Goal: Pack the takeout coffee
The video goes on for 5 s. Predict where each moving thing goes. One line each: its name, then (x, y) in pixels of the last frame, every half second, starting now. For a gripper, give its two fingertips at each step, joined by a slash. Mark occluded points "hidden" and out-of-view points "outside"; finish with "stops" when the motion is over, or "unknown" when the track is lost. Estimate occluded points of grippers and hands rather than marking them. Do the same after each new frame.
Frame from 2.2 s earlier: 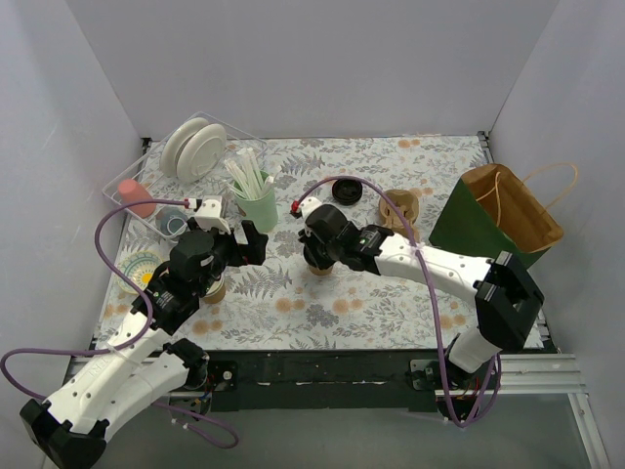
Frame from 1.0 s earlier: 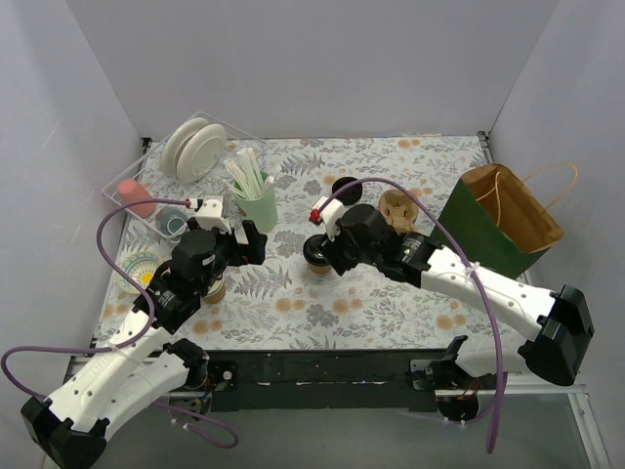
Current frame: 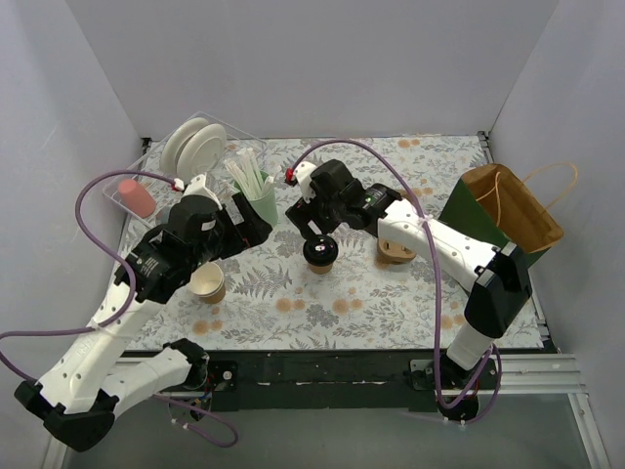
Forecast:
paper coffee cup with black lid: (320, 255) (320, 255) (320, 252) (317, 227) (317, 203) (317, 195) stops
robot's left gripper: (236, 239)/(270, 225) (241, 241)/(275, 228) (244, 236)/(280, 224) (240, 220)/(276, 207) (229, 226)/(266, 213) (227, 226)/(264, 213) (234, 218)/(271, 208) (240, 219)/(277, 211) stops
robot's right gripper: (303, 235)/(324, 212) (306, 251)/(326, 229) (309, 251)/(326, 233) (305, 214)/(324, 200) (305, 190)/(327, 178) (301, 171)/(327, 157) (412, 115)/(456, 113) (475, 148)/(517, 152) (462, 161)/(492, 170) (462, 174)/(483, 180) (474, 183)/(474, 183)

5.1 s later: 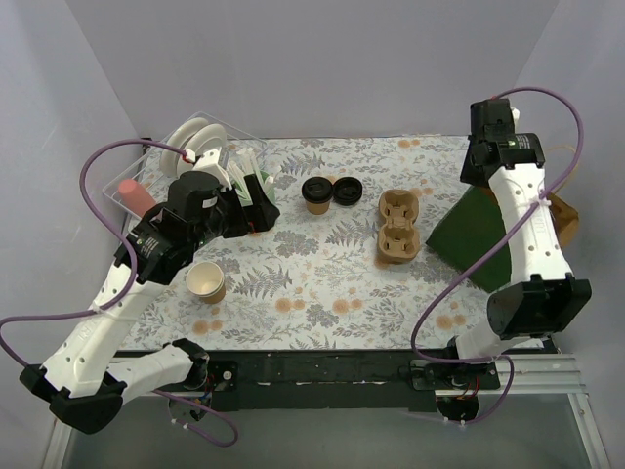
green paper bag: (499, 232) (471, 171) (347, 207) (321, 242) (319, 246) stops
robot's left gripper: (241, 216)/(278, 210) (240, 213)/(277, 208) (226, 218)/(264, 205) (213, 225)/(250, 205) (211, 223)/(247, 203) (226, 222)/(262, 205) (251, 253)/(275, 229) (250, 254)/(277, 235) (243, 268)/(270, 247) (237, 280)/(263, 258) (237, 279)/(264, 257)
robot's right gripper: (478, 182)/(478, 182) (458, 142)/(458, 142) (345, 184)/(345, 184) (306, 257)/(306, 257) (297, 270)/(300, 251) (291, 177)/(314, 149) (397, 142)/(427, 134) (403, 219)/(422, 204) (399, 232)/(410, 215) (395, 234)/(403, 218) (396, 226)/(399, 218)

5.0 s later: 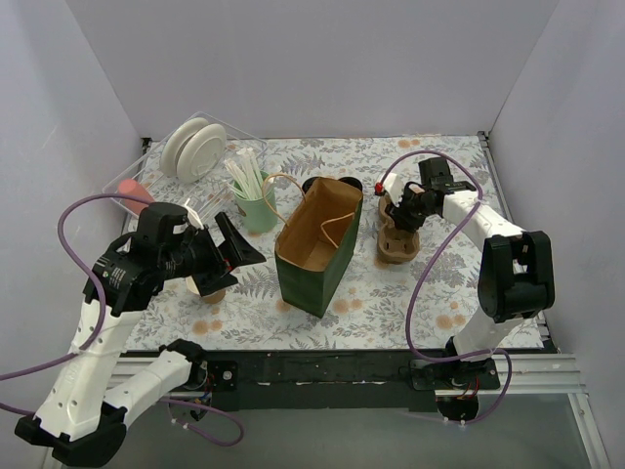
cardboard cup carrier: (398, 225) (398, 225) (398, 225) (398, 225) (398, 224) (396, 218) (396, 218) (395, 216) stops
cardboard cup carrier: (398, 229) (398, 229) (398, 229) (398, 229) (398, 228) (396, 222) (396, 222) (395, 220) stops
robot's right gripper: (396, 226)/(400, 218) (395, 228)/(401, 213) (396, 226)/(400, 216) (393, 229)/(398, 214) (394, 227)/(397, 216) (397, 206)/(399, 204) (400, 225)/(407, 215) (395, 222)/(400, 212) (393, 220)/(397, 210) (390, 224)/(396, 209) (391, 217)/(395, 208)

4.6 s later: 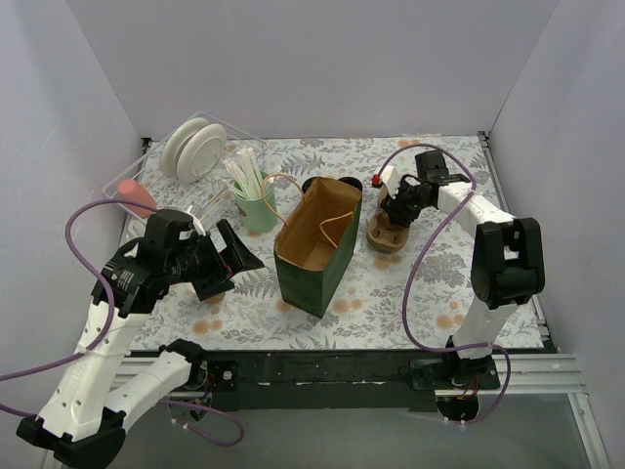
cardboard cup carrier: (394, 215) (394, 212) (395, 211) (395, 210) (396, 209) (397, 207) (396, 204) stops
cardboard cup carrier: (394, 219) (394, 216) (394, 215) (395, 214) (396, 213) (397, 211) (396, 208) stops
robot's right gripper: (390, 222)/(395, 208) (392, 216)/(396, 208) (398, 205)/(401, 200) (394, 213)/(402, 199) (390, 218)/(398, 204) (394, 211)/(398, 204) (398, 200)/(401, 195) (392, 208)/(402, 192) (392, 207)/(399, 197) (395, 202)/(401, 194) (397, 203)/(402, 195)

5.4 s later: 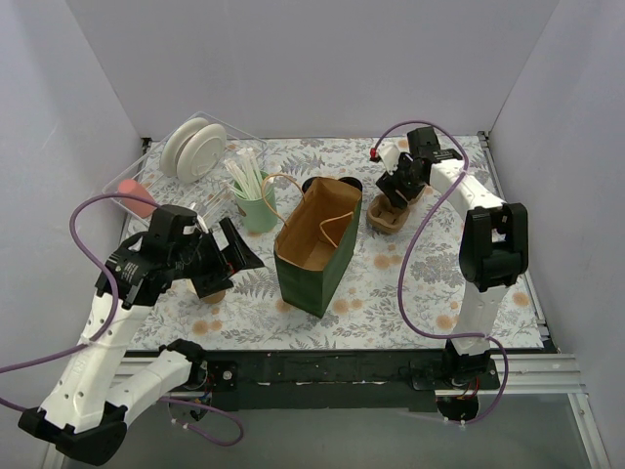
cardboard cup carrier: (398, 200) (398, 201) (399, 201) (401, 203) (403, 195) (386, 151) (336, 142) (327, 167) (321, 187) (321, 194) (320, 201)
robot's left gripper: (233, 283)/(262, 262) (233, 282)/(263, 261) (234, 281)/(264, 261) (235, 276)/(265, 256) (236, 270)/(266, 249) (238, 264)/(266, 245) (250, 249)/(271, 234) (260, 240)/(277, 227) (267, 239)/(277, 231) (268, 241)/(281, 233) (274, 240)/(277, 237)
robot's right gripper: (393, 205)/(406, 188) (391, 208)/(401, 195) (393, 207)/(402, 196) (395, 209)/(404, 199) (401, 200)/(410, 192) (385, 138)/(396, 131) (326, 153)/(333, 146) (322, 182)/(328, 177) (318, 189)/(325, 185) (316, 188)/(324, 184) (315, 202)/(324, 198)

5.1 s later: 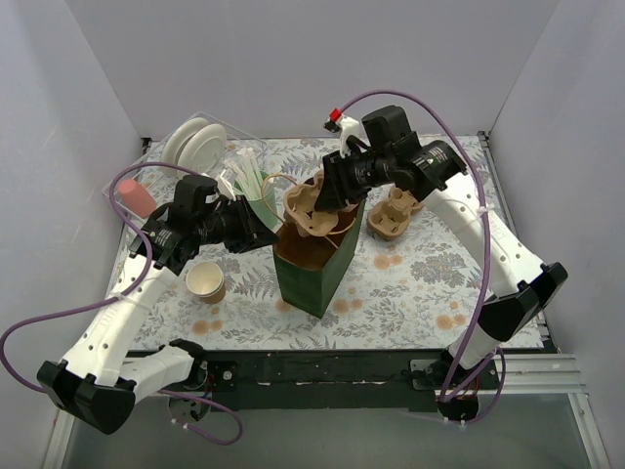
green paper bag: (318, 246) (318, 246) (318, 248) (319, 251) (320, 251) (322, 250) (322, 248) (322, 248) (322, 248) (320, 247) (318, 271)
cardboard cup carrier: (320, 202) (319, 212) (314, 232) (317, 236) (319, 246) (326, 257) (325, 261) (325, 261) (325, 261) (323, 258) hidden
robot's left gripper: (274, 240)/(278, 238) (275, 239)/(278, 237) (275, 239)/(279, 237) (275, 239)/(279, 236) (275, 238)/(280, 236) (269, 244)/(282, 236) (261, 242)/(279, 232) (257, 246)/(276, 233) (256, 250)/(275, 236) (250, 248)/(269, 234) (243, 234)/(264, 221)
robot's right gripper: (315, 206)/(325, 201) (313, 216)/(323, 209) (312, 235)/(322, 226) (320, 238)/(329, 229) (320, 246)/(330, 236) (314, 242)/(338, 222) (311, 206)/(336, 187) (345, 194)/(368, 176) (333, 196)/(348, 181) (332, 185)/(332, 185) (355, 219)/(355, 219)

